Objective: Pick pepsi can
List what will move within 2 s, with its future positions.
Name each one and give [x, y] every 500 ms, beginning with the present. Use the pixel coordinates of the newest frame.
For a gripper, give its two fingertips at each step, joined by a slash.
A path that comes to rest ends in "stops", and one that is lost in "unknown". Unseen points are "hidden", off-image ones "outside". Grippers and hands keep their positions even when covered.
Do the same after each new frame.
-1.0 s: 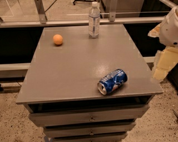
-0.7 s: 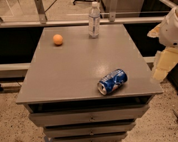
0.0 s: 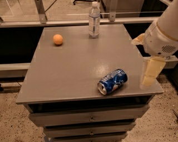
blue Pepsi can: [112, 82] [112, 82] [111, 80] [108, 77] [105, 74]
robot gripper: [132, 43]/[144, 88] [120, 53]/[136, 94] [114, 59]/[128, 93] [111, 64]/[121, 87] [108, 68]/[113, 81]

